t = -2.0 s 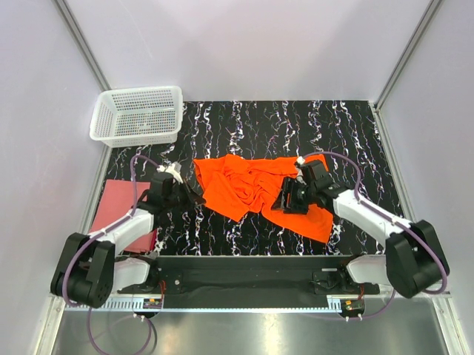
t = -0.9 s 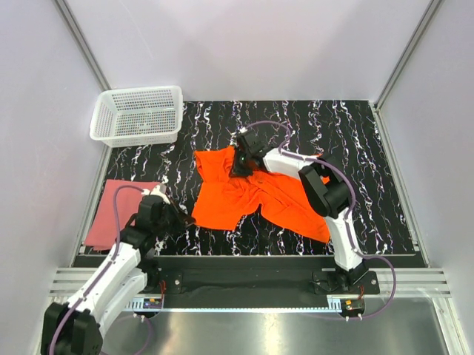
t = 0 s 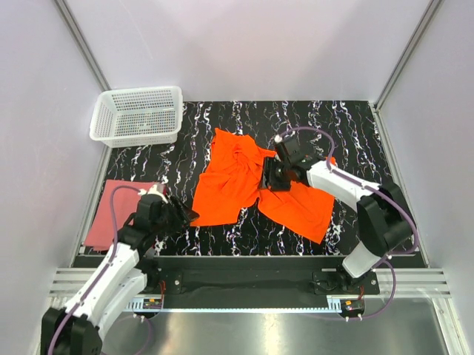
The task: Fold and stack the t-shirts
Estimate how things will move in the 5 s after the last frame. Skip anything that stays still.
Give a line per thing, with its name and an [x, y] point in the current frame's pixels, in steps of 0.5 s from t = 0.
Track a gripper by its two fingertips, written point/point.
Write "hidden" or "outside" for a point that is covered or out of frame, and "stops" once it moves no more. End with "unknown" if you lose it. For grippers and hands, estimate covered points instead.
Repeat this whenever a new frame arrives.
robot's left gripper: [186, 223]/[197, 215] [182, 217]/[192, 211] [184, 220]/[193, 216] [186, 222]/[197, 218] [184, 222]/[194, 219] [188, 221]/[195, 219] [193, 219]/[193, 219] [195, 212]/[195, 212] [197, 209]/[197, 209] [203, 208]/[203, 208] [203, 205]/[203, 205]
robot's right gripper: [258, 188]/[270, 190] [227, 207]/[238, 207] [220, 212]/[230, 212] [221, 213]/[231, 212] [232, 212]/[242, 212] [240, 211]/[250, 211] [265, 211]/[278, 215] [286, 203]/[288, 204] [294, 208]/[301, 210] [294, 206]/[299, 208] [292, 192]/[301, 195]

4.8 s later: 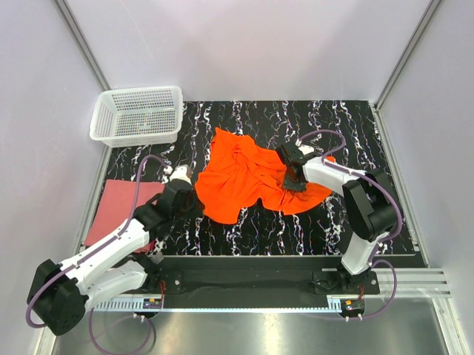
orange t-shirt: [257, 178] [259, 179] [261, 179] [261, 179] [261, 179] [261, 179] [258, 176] [256, 161] [247, 152] [255, 186] [271, 186]
robot's left gripper: [203, 206]/[203, 206] [205, 206]/[205, 206] [206, 207]/[206, 207] [206, 206]/[206, 206] [207, 206]/[207, 206] [206, 206]/[206, 206] [201, 199]/[201, 199] [173, 136]/[173, 136] [84, 92]/[84, 92] [143, 71]/[143, 71] [218, 109]/[218, 109]
robot's right gripper: [290, 189]/[295, 190] [294, 213]/[304, 219] [297, 220]/[304, 232] [295, 217]/[301, 230] [294, 217]/[299, 229] [295, 225]/[297, 229] [310, 209]/[310, 209] [352, 124]/[352, 124] [419, 93]/[419, 93] [391, 116]/[391, 116] [354, 142]/[354, 142]

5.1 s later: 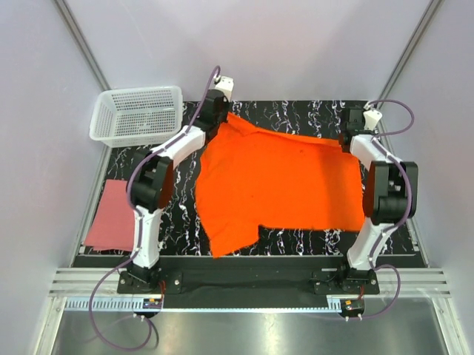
robot's left gripper: [220, 107]/[220, 107] [222, 106]/[222, 106] [211, 121]/[211, 121] [212, 147]/[212, 147] [213, 150]/[213, 150] [213, 163]/[214, 162] [213, 158]/[214, 158] [201, 142]/[213, 138] [209, 136]/[217, 134] [210, 133]/[218, 131] [213, 134]/[216, 133]
robot's right gripper: [353, 147]/[353, 147] [350, 139]/[350, 139] [353, 137]/[353, 137] [351, 139]/[351, 139] [352, 141]/[352, 141] [353, 143]/[353, 143] [354, 146]/[355, 147] [350, 138]/[366, 148] [357, 139]/[365, 143] [360, 136]/[368, 141] [356, 139]/[365, 145]

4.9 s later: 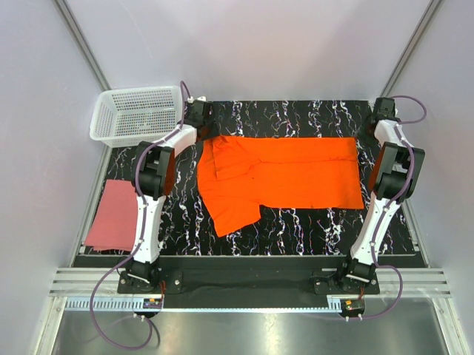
robot's left gripper: [212, 135]/[217, 133] [213, 133]/[214, 132] [213, 134]/[213, 134] [212, 135]/[212, 135] [209, 134]/[209, 134] [208, 131]/[208, 131] [202, 129]/[211, 125] [203, 147]/[216, 143] [212, 165]/[222, 161] [219, 169]/[225, 166] [224, 166]/[224, 166]
robot's right gripper: [357, 139]/[366, 145] [352, 137]/[362, 143] [351, 140]/[356, 143] [355, 141]/[355, 141] [358, 139]/[358, 139] [361, 140]/[361, 140] [359, 133]/[369, 140] [343, 134]/[358, 144] [270, 158]/[277, 161] [259, 158]/[264, 161] [258, 161]/[260, 162]

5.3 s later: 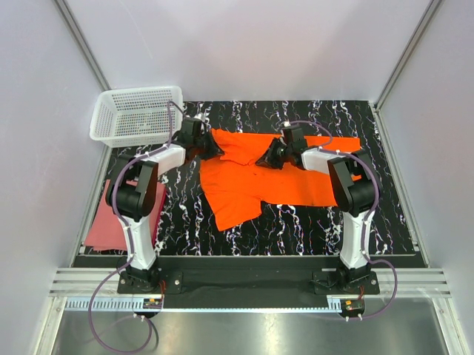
robot's left gripper: [223, 153]/[223, 153] [225, 147]/[225, 147] [225, 147]/[225, 147] [225, 146]/[225, 146] [225, 146]/[225, 146] [225, 149]/[225, 149] [226, 148]/[226, 148] [226, 148]/[226, 148] [226, 149]/[226, 149] [223, 155]/[223, 155] [223, 165]/[223, 165]
robot's right gripper: [256, 163]/[257, 164] [253, 165]/[254, 166] [249, 162]/[252, 164] [249, 160]/[251, 163] [249, 160]/[252, 163] [248, 157]/[251, 160] [249, 158]/[251, 161] [249, 159]/[251, 161] [251, 162]/[251, 162] [256, 162]/[256, 162] [256, 164]/[256, 164]

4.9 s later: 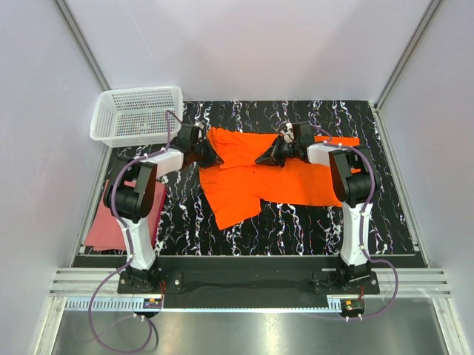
robot's left gripper: [223, 162]/[223, 162] [222, 167]/[222, 167] [219, 173]/[221, 171] [215, 140]/[221, 137] [221, 147]/[226, 144] [217, 138]/[221, 135] [210, 136]/[216, 132] [207, 165]/[218, 160] [203, 213]/[214, 209] [212, 212]/[219, 209] [215, 213]/[221, 211]
robot's right gripper: [256, 163]/[256, 163] [259, 165]/[259, 165] [261, 168]/[261, 169] [271, 160]/[276, 165] [319, 133]/[321, 135] [339, 141]/[341, 143] [337, 131]/[343, 138] [348, 134]/[362, 150] [335, 162]/[350, 179] [330, 173]/[345, 189] [330, 176]/[345, 192]

